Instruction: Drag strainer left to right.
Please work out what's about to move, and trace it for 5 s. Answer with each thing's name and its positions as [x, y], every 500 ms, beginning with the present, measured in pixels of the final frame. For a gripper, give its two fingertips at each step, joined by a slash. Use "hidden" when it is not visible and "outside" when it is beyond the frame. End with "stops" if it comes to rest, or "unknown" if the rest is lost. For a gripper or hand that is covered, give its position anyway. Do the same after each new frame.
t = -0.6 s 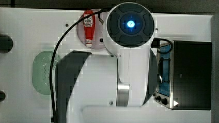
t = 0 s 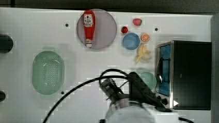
green oval strainer: [48, 73] [48, 73] [48, 73] [48, 73] [48, 73] [53, 73] [59, 73] [66, 73] [78, 71] [99, 70] [108, 72]
gripper: [130, 107]/[112, 86] [89, 90]/[72, 72] [49, 87]/[39, 71] [45, 87]/[41, 71] [55, 87]/[54, 73] [66, 81]/[66, 67] [66, 80]/[66, 66] [77, 81]/[78, 67] [89, 79]/[90, 65] [108, 78]/[109, 64] [118, 79]/[118, 66]

